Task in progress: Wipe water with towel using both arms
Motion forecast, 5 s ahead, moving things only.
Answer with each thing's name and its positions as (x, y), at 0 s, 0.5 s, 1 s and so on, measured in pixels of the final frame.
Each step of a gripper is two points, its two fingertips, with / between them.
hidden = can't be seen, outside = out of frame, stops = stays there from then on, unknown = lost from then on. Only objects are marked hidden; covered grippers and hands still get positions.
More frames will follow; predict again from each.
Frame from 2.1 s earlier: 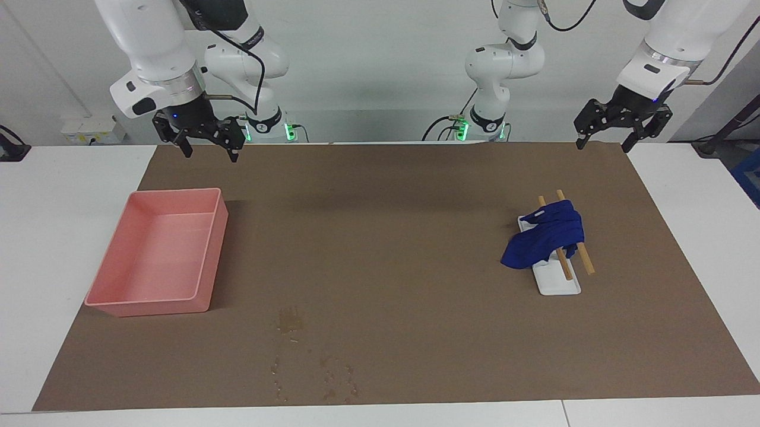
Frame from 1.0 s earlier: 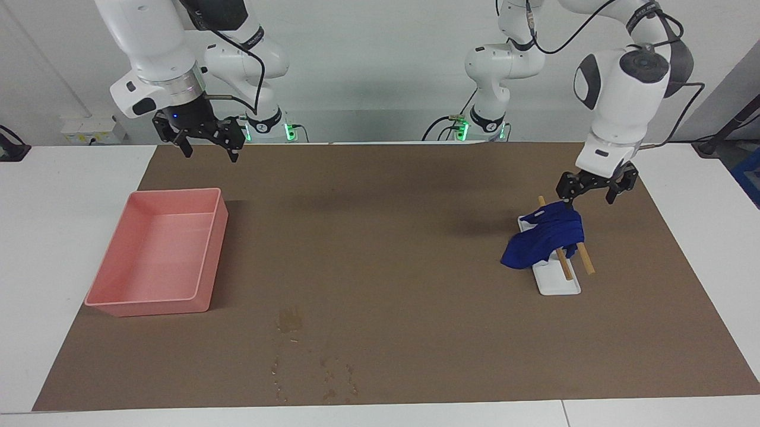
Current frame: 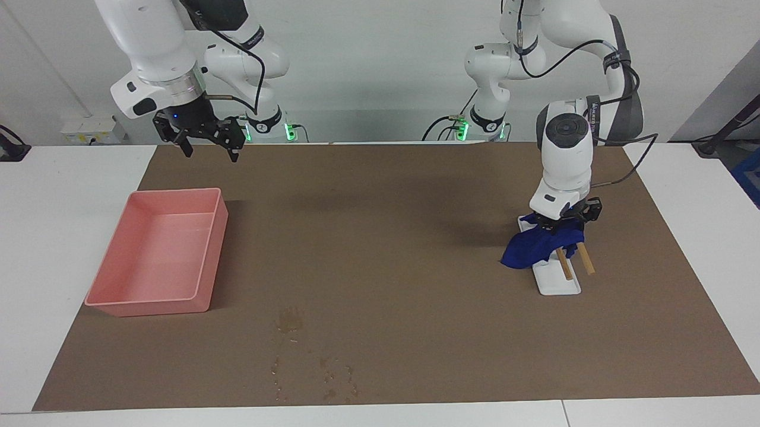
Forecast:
blue towel: (545, 237) (546, 237) (549, 235) (550, 230) (537, 209) (469, 213) (418, 215) (364, 178) (349, 177) (348, 173) (356, 177)
robot's left gripper: (557, 232)/(582, 227) (565, 230)/(581, 227) (573, 228)/(577, 227) (568, 210)/(572, 209) (542, 184)/(545, 181) (490, 175)/(491, 172) (432, 157)/(430, 154) (378, 131)/(377, 128) (349, 120)/(348, 118) (352, 124)/(350, 122) (359, 131)/(357, 129)
robot's right gripper: (192, 154)/(234, 158) (192, 154)/(234, 158) (192, 154)/(234, 158) (192, 154)/(234, 158) (192, 154)/(234, 158) (208, 156)/(249, 159) (267, 160)/(300, 166) (318, 179)/(336, 191) (341, 196)/(354, 212) (335, 186)/(355, 203) (335, 185)/(360, 199)

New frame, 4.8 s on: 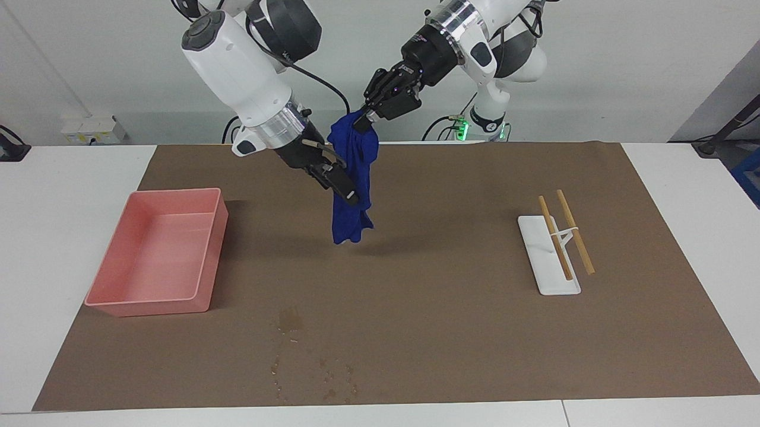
blue towel: (353, 176) (361, 180) (366, 179) (369, 182) (370, 183) (355, 207) (351, 224) (315, 234) (266, 275) (271, 339) (279, 351)
robot's left gripper: (357, 128)/(355, 126) (358, 133)/(356, 131) (361, 130)/(358, 128) (364, 124)/(361, 123) (367, 128)/(365, 126) (402, 148)/(391, 136) (461, 170)/(456, 155) (516, 185)/(540, 177) (564, 167)/(605, 165) (571, 170)/(613, 169) (565, 168)/(606, 168)
robot's right gripper: (330, 186)/(354, 201) (341, 183)/(364, 198) (358, 186)/(375, 199) (367, 195)/(368, 196) (365, 196)/(366, 197) (362, 197)/(363, 198) (353, 203)/(354, 204) (318, 216)/(319, 216) (264, 254)/(266, 254) (270, 328)/(272, 327) (278, 348)/(279, 348)

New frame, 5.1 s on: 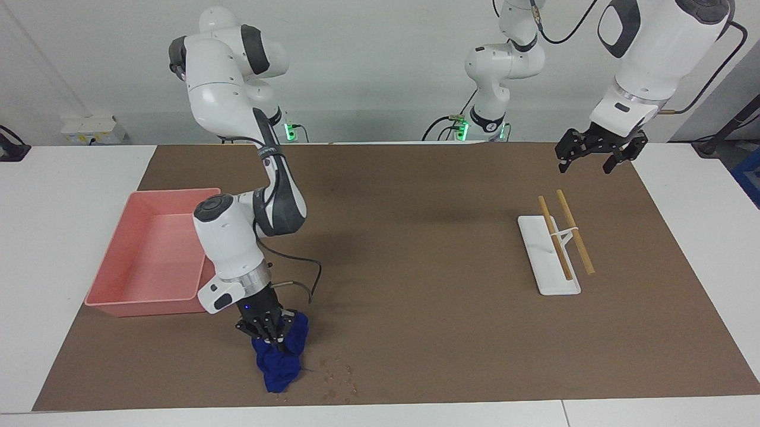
blue towel: (280, 351) (280, 351) (284, 336) (286, 307) (280, 264) (246, 220) (198, 179) (153, 192) (182, 227) (188, 233) (189, 234)
robot's right gripper: (279, 348)/(280, 348) (283, 345)/(284, 345) (288, 332)/(289, 332) (289, 298)/(291, 298) (283, 245)/(284, 245) (241, 195)/(242, 195) (179, 161)/(181, 161) (135, 172)/(136, 172) (168, 215)/(169, 215) (173, 227)/(189, 227) (161, 194)/(198, 199)

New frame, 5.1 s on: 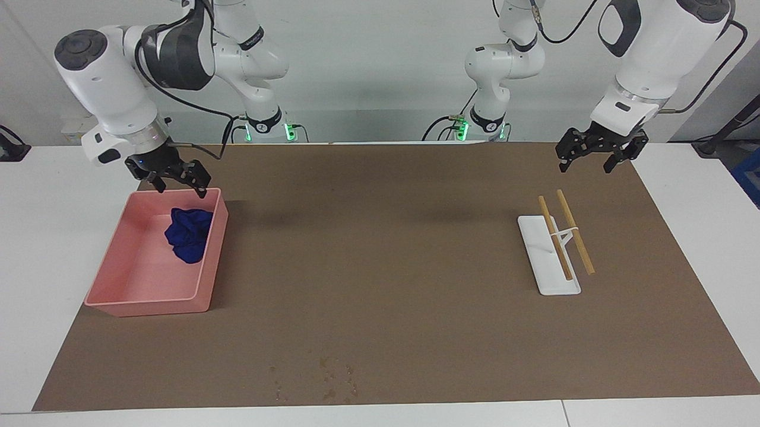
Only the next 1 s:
robot's right gripper: (164, 190)/(203, 195) (161, 163)/(204, 166) (161, 147)/(204, 152)

